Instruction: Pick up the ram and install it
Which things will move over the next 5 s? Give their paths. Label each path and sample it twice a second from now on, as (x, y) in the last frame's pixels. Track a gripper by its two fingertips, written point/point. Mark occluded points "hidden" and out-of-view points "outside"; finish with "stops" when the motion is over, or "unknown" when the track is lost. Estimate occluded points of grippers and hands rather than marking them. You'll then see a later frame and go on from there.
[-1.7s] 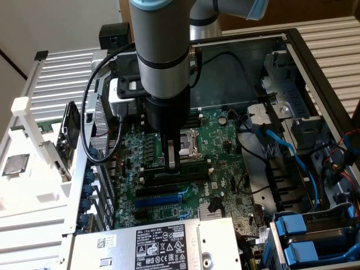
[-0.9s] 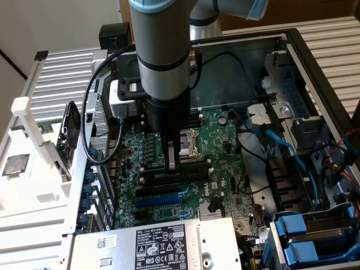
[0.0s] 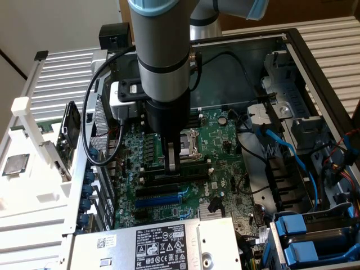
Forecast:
black robot gripper: (173, 174)/(172, 171) (173, 175)/(172, 170) (173, 175)/(172, 170) (173, 174)/(172, 169) (172, 171)/(172, 165) (172, 168)/(172, 163) (172, 166)/(172, 161) stops

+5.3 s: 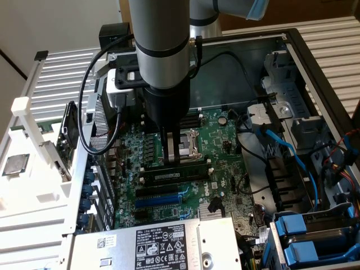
black robot gripper: (172, 165)/(172, 161) (173, 164)/(172, 161) (174, 164)/(174, 161) (175, 164)/(175, 161) (177, 165)/(176, 161) (178, 165)/(177, 162) (178, 165)/(177, 162) stops

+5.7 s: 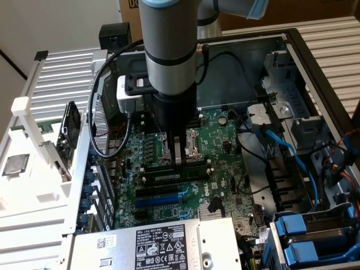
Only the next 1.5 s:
black robot gripper: (179, 169)/(178, 165) (179, 165)/(178, 162) (178, 162)/(178, 159) (178, 159)/(177, 155)

